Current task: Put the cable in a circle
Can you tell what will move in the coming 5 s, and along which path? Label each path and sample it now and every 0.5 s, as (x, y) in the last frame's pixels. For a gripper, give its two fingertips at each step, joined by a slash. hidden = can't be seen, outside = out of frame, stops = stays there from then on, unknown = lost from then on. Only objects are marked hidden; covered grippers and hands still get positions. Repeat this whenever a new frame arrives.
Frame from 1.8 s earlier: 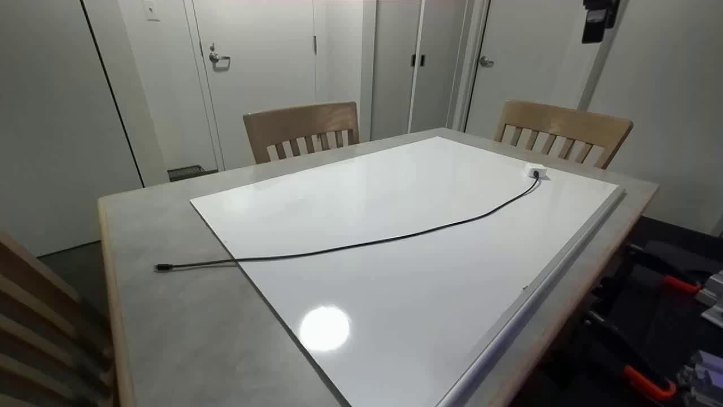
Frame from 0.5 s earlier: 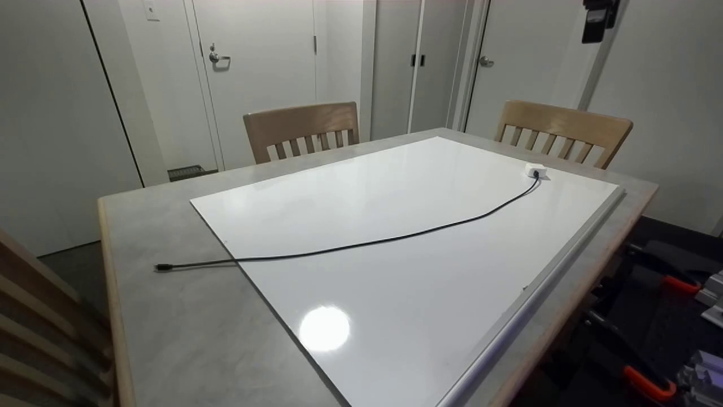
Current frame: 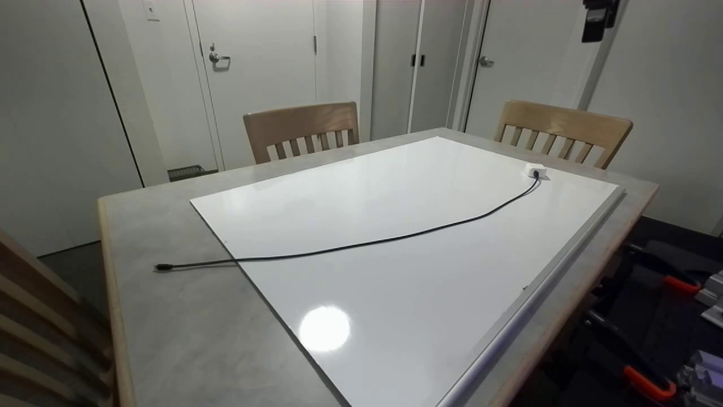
gripper: (601, 26)/(591, 39) (588, 36)/(581, 52) (582, 39)/(575, 55) (582, 38)/(576, 55) (588, 36)/(580, 56) (577, 52)/(566, 73) (573, 60)/(562, 80) (587, 61)/(570, 80) (581, 67)/(558, 79) (573, 86)/(552, 94) (576, 93)/(553, 99)

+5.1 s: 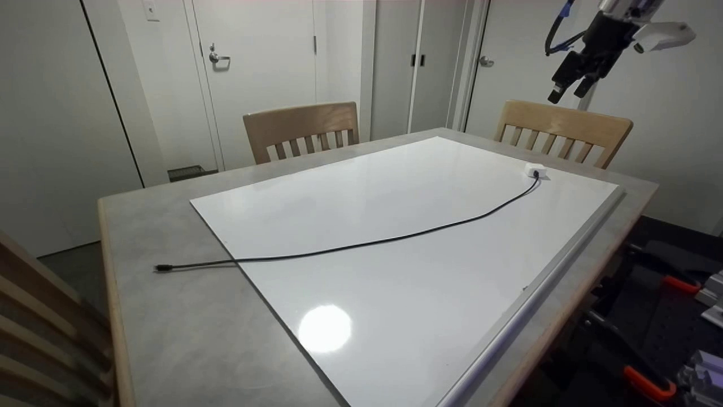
gripper: (577, 95)/(554, 102) (577, 108)/(553, 110) (566, 129)/(543, 127) (557, 162)/(537, 162) (559, 163)/(535, 165) (551, 153)/(522, 154) (556, 159)/(525, 156) (556, 166)/(525, 160) (558, 174)/(526, 168) stops

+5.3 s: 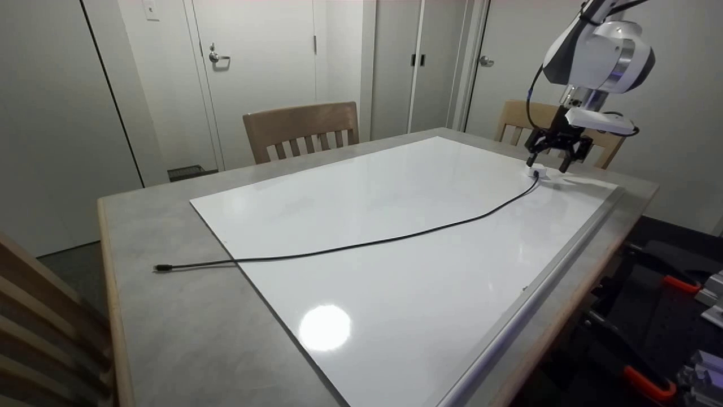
white power adapter: (535, 171) (535, 171) (538, 171) (535, 169) (526, 167) (517, 165) (502, 161) (484, 157) (483, 157) (483, 157) (476, 153)
gripper: (562, 171)/(532, 167) (562, 172)/(533, 168) (553, 175)/(534, 171) (551, 175)/(535, 172) (544, 174)/(530, 172) (531, 168)/(519, 169) (509, 159)/(500, 161) (491, 158)/(487, 161) (491, 158)/(488, 162) (491, 158)/(488, 162) (483, 152)/(481, 156)

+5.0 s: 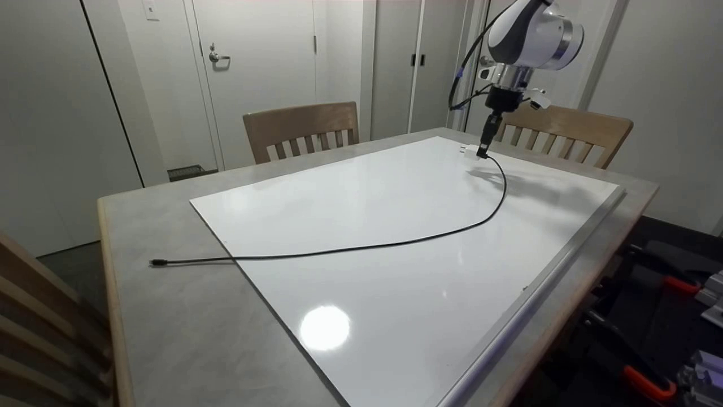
black cable: (369, 246) (373, 244) (376, 242) (379, 240) (381, 239) stops
white power adapter: (476, 153) (462, 151) (449, 150) (440, 149) (439, 148) (433, 149) (424, 148) (416, 146) (405, 146) (392, 148) (382, 147)
gripper: (483, 152)/(481, 156) (461, 145)/(465, 151) (442, 147)/(451, 152) (442, 147)/(451, 153) (439, 146)/(450, 152) (432, 144)/(446, 149) (422, 146)/(437, 151) (416, 142)/(431, 146) (388, 140)/(403, 142) (379, 145)/(394, 147) (374, 143)/(389, 143)

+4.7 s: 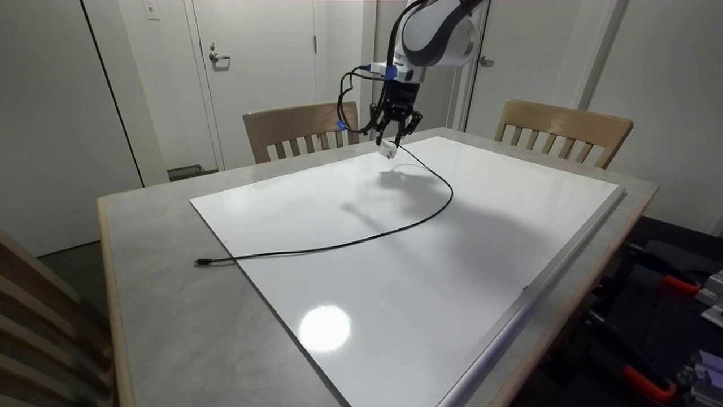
white power adapter: (387, 149) (379, 146) (373, 147) (362, 155) (363, 166) (360, 178) (357, 187) stops
gripper: (379, 145)/(394, 147) (368, 141)/(382, 139) (359, 144)/(372, 141) (349, 152)/(363, 149) (350, 164)/(364, 161) (348, 170)/(364, 166) (344, 158)/(373, 153) (353, 140)/(383, 136) (356, 146)/(391, 141) (347, 138)/(385, 131) (348, 142)/(387, 132)

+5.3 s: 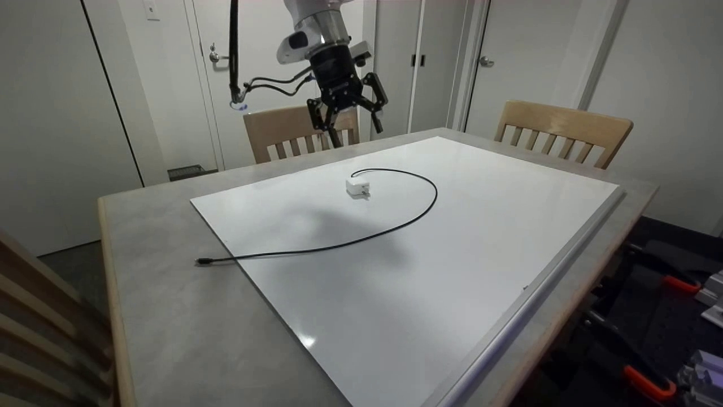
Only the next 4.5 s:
gripper: (340, 148)/(379, 135) (327, 154)/(367, 139) (329, 148)/(370, 130) (314, 128)/(357, 104) (319, 144)/(362, 116) (317, 163)/(355, 136) (318, 181)/(352, 158) (314, 184)/(346, 162) (285, 196)/(313, 177) (289, 195)/(311, 180)

